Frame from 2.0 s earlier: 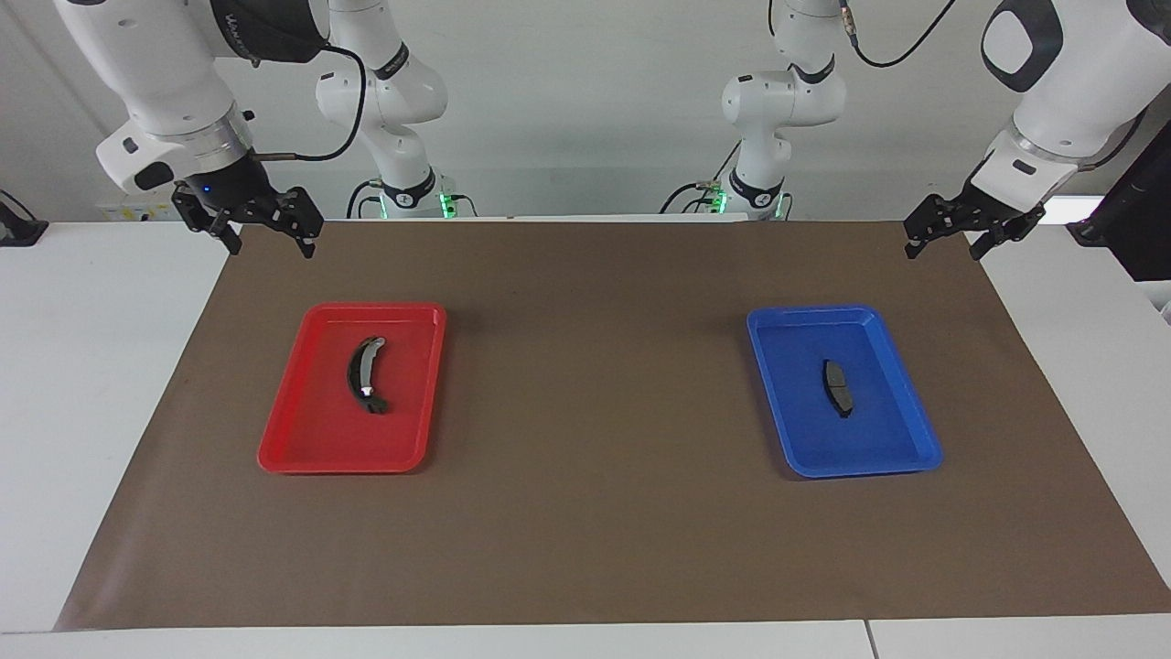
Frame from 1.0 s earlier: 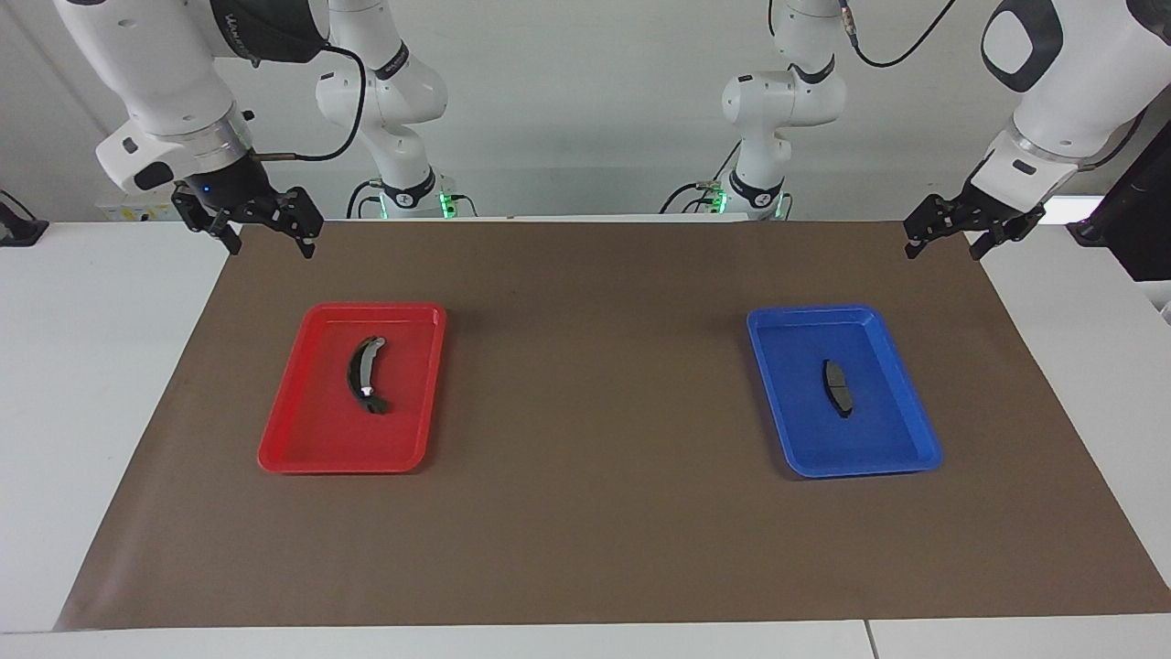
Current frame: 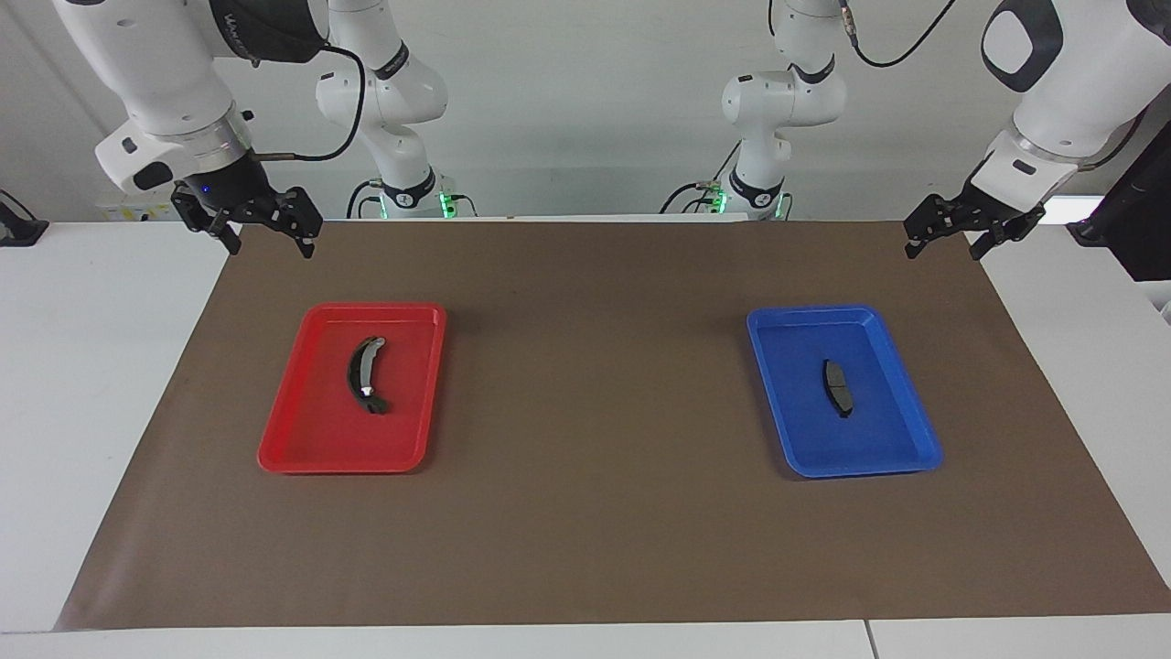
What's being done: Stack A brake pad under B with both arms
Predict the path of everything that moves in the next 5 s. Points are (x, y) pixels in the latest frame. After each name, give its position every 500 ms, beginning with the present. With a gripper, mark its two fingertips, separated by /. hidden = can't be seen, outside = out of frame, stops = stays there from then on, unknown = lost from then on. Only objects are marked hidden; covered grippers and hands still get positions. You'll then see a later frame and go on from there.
small flat dark brake pad: (838, 386) (838, 386) (838, 386) (838, 386) (838, 386) (838, 388) (838, 387) (723, 364) (629, 367) (616, 379) (617, 379)
robot's left gripper: (916, 253)/(976, 252) (912, 249)/(972, 249) (907, 275)/(968, 275) (838, 340)/(891, 344) (816, 375)/(861, 378) (816, 382)/(849, 384) (828, 382)/(849, 383) (717, 355)/(738, 356) (611, 358)/(631, 359) (592, 365)/(628, 366) (622, 358)/(667, 358)
robot's right gripper: (237, 249)/(305, 252) (237, 249)/(305, 252) (237, 249)/(305, 252) (237, 249)/(305, 252) (237, 249)/(305, 252) (237, 249)/(305, 253) (237, 249)/(305, 253) (250, 289)/(313, 292) (309, 354)/(361, 353) (326, 376)/(375, 373) (343, 381)/(387, 377)

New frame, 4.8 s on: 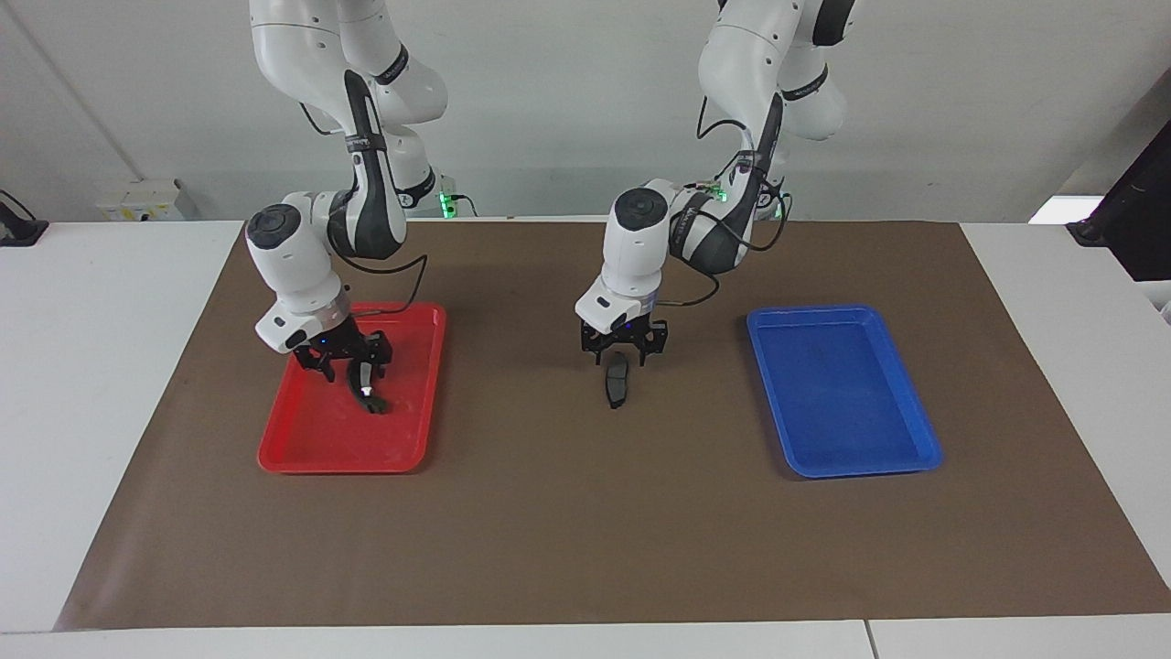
curved black and grey brake shoe: (366, 373) (369, 373) (368, 372) (423, 369) (526, 367) (587, 372) (608, 375) stops
robot's left gripper: (599, 362)/(639, 362) (704, 353)/(757, 352) (860, 329)/(915, 328) (930, 284)/(988, 283) (938, 274)/(996, 273) stops
robot's right gripper: (334, 379)/(380, 376) (351, 382)/(385, 378) (356, 381)/(379, 378) (401, 374)/(425, 373) (511, 362)/(534, 364) (586, 373)/(608, 376) (595, 376)/(617, 379) stops

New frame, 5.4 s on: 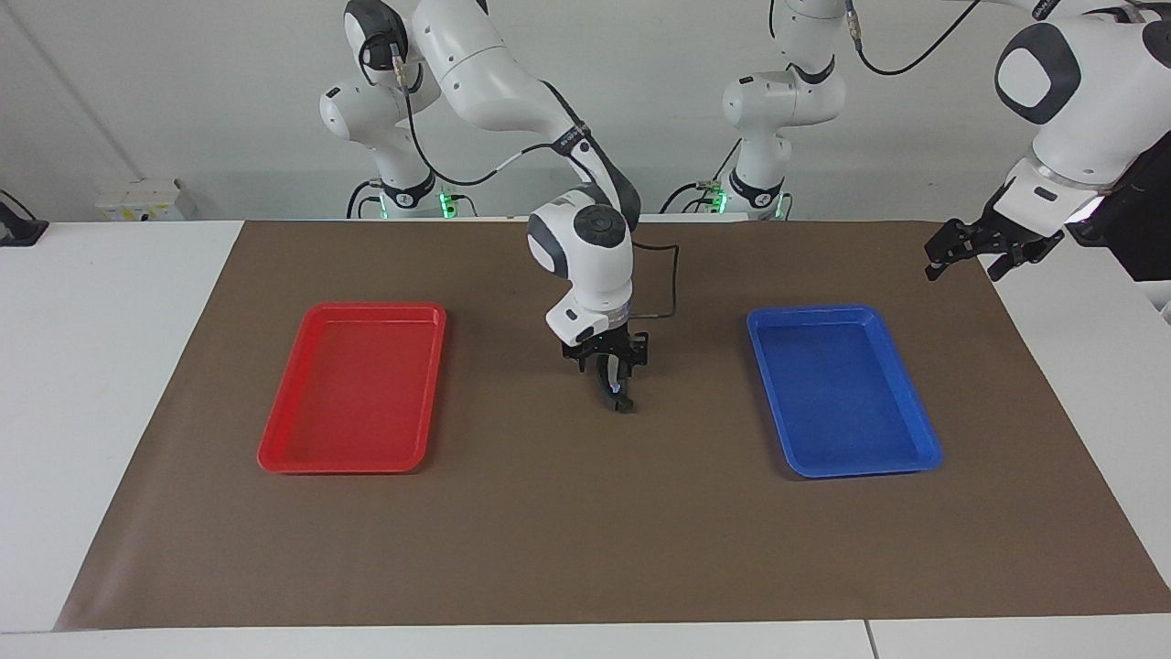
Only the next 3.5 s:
robot's right gripper: (586, 371)/(626, 375) (523, 366)/(577, 375) (376, 335)/(436, 345) (270, 264)/(333, 273) (233, 252)/(296, 262) (244, 249)/(309, 258) (240, 241)/(308, 243) (241, 240)/(309, 242)

